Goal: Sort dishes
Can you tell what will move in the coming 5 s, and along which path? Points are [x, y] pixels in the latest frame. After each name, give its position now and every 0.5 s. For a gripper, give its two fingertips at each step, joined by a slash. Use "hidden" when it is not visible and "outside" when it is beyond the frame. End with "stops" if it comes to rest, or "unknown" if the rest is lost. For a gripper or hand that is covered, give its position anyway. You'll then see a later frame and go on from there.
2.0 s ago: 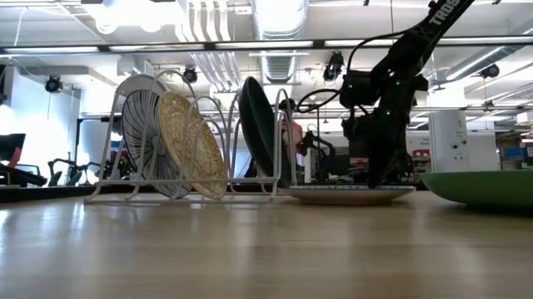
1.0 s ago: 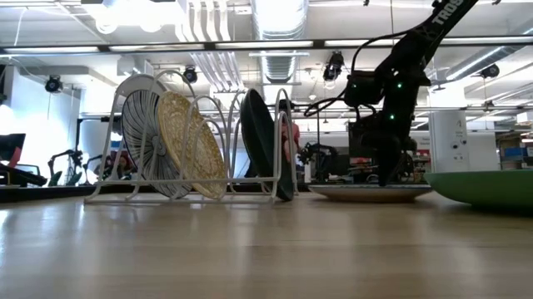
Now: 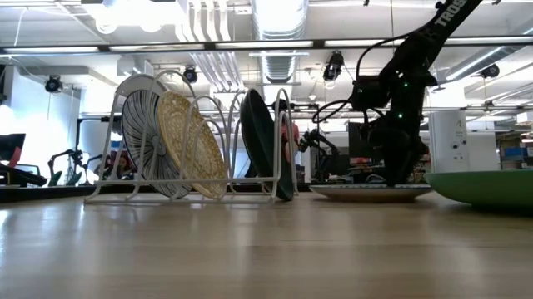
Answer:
robot's left gripper: outside outside outside outside outside outside outside [279, 3]/[279, 3] [235, 25]/[235, 25] [200, 31]/[200, 31] [195, 17]/[195, 17]
robot's right gripper: [390, 187]/[398, 188] [385, 194]/[392, 196] [383, 192]/[383, 192] [386, 164]/[386, 164] [394, 147]/[394, 147] [409, 134]/[409, 134] [428, 140]/[428, 140] [463, 155]/[463, 155] [469, 158]/[469, 158] [445, 155]/[445, 155] [449, 156]/[449, 156]

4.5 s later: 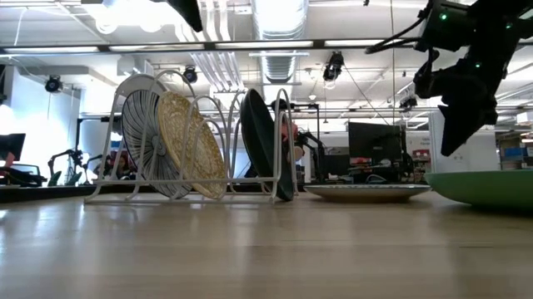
light green plate: [523, 190] [523, 190] [523, 190] [525, 190] [512, 191] [476, 181] [439, 124] [396, 58] [387, 29] [368, 7] [316, 3]
white plate with patterned rim: [367, 193] [367, 193] [367, 193] [367, 193] [363, 192] [355, 192] stops
robot's left gripper: [200, 31]/[200, 31] [195, 17]/[195, 17] [194, 6]/[194, 6] [195, 3]/[195, 3] [196, 3]/[196, 3] outside outside outside outside outside outside
robot's right gripper: [445, 155]/[445, 155] [449, 156]/[449, 156] [454, 162]/[454, 163] [461, 180]/[458, 179] [467, 184]/[464, 184] [463, 174]/[463, 174] [429, 100]/[429, 100] [394, 41]/[394, 41] [382, 13]/[382, 13] outside outside

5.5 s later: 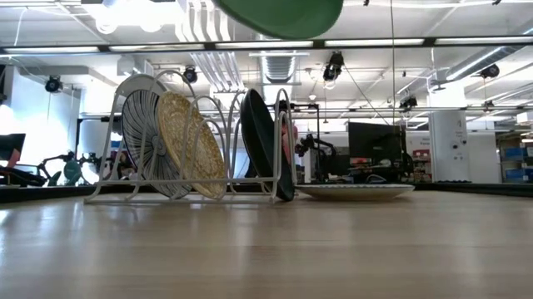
light green plate: [272, 0] [236, 0] [199, 1] [177, 4] [165, 7] [157, 12] [149, 17] [157, 25] [189, 1] [197, 4] [185, 14]
robot's left gripper: outside outside outside outside outside outside [122, 4]/[125, 5] [131, 11]/[134, 12] outside outside [155, 8]/[158, 7]
robot's right gripper: outside [320, 2]/[321, 6] [276, 29]/[276, 31] [251, 52]/[251, 52] [234, 72]/[234, 72] [222, 56]/[222, 56] [205, 48]/[205, 48] [236, 47]/[236, 47] [254, 53]/[254, 53] [276, 49]/[276, 49] [277, 49]/[277, 49]

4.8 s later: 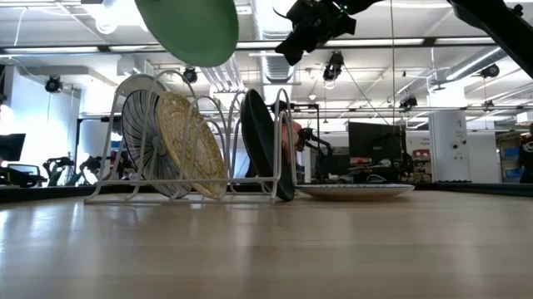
light green plate: [186, 9] [183, 20] [180, 31] [178, 40] [179, 42] [181, 32] [183, 14] [186, 6] [188, 0] stops
robot's left gripper: outside [155, 10]/[158, 10] [153, 16]/[156, 16] [152, 29]/[154, 29] [151, 30]/[154, 30] [154, 21]/[158, 21] outside outside stops
robot's right gripper: [277, 49]/[277, 49] [276, 50]/[276, 50] [277, 54]/[277, 54] [278, 53]/[278, 53] [278, 53]/[278, 53] [278, 54]/[278, 54] [288, 58]/[288, 58] [307, 98]/[307, 98] [335, 134]/[335, 134] [364, 154]/[364, 154] [372, 168]/[377, 172]

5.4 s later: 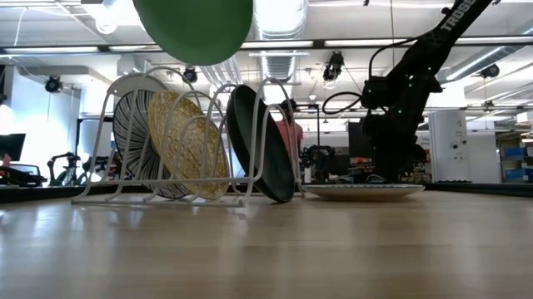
white plate with patterned rim: [363, 192] [363, 192] [363, 192] [364, 190] [373, 191] [392, 192] [396, 193] [396, 194] [417, 194] [426, 194] [428, 194]
robot's right gripper: [377, 175]/[386, 181] [380, 183]/[390, 191] [382, 191]/[387, 195] [381, 191]/[381, 191] [401, 188]/[401, 188] [415, 178]/[416, 178] [410, 145]/[414, 148] [386, 178]/[386, 178] [404, 195]/[405, 195] [394, 143]/[394, 143] [312, 78]/[312, 78]

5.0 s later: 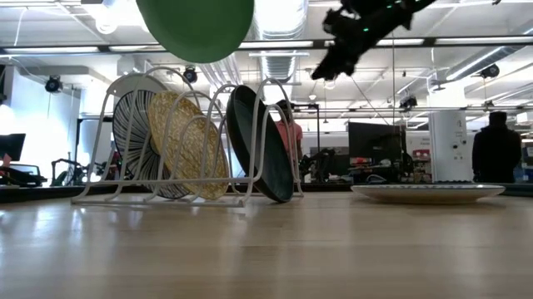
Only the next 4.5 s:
light green plate: [195, 6] hidden hidden hidden hidden hidden hidden hidden [0, 0] [0, 0]
robot's right gripper: [312, 78]/[312, 78] [264, 91]/[264, 91] [277, 78]/[277, 78] [257, 46]/[257, 46] [251, 49]/[250, 51] [291, 49]/[287, 51] [292, 109]/[289, 110] [308, 108]/[304, 109] [302, 106]/[297, 110] [294, 116]/[290, 119]

